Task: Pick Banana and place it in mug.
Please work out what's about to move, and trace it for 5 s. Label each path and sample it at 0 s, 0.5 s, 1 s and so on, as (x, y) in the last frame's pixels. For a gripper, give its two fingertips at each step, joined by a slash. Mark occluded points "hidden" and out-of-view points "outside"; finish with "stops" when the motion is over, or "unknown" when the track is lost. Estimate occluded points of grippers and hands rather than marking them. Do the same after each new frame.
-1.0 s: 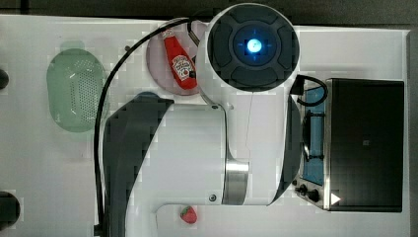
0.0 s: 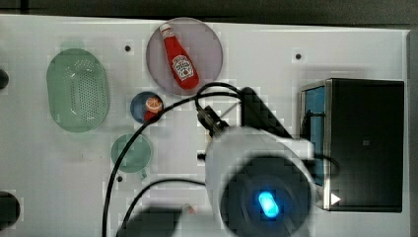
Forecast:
yellow peeled banana: (213, 136) (213, 136) (213, 136) (213, 136) hidden hidden hidden (214, 149) (172, 156) (132, 163) (126, 159)
gripper: (242, 155)/(214, 121) (237, 159)/(210, 146) (239, 150)/(212, 145) (239, 144)/(214, 140) (229, 140)/(208, 138) (226, 137)/(213, 135) (237, 144)/(223, 141) (256, 148)/(236, 144) (215, 157)/(196, 152) (129, 159)/(114, 155) (120, 162)/(105, 156)

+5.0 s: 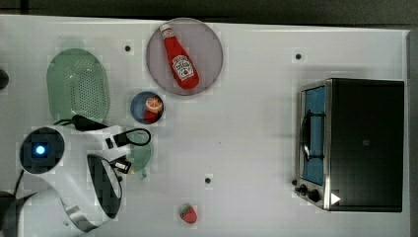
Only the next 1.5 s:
yellow peeled banana: (125, 159) (128, 157) (132, 155) (133, 154)
gripper: (121, 162)/(107, 156) (133, 153)/(119, 146) (139, 169)/(114, 155) (138, 154)/(108, 135)

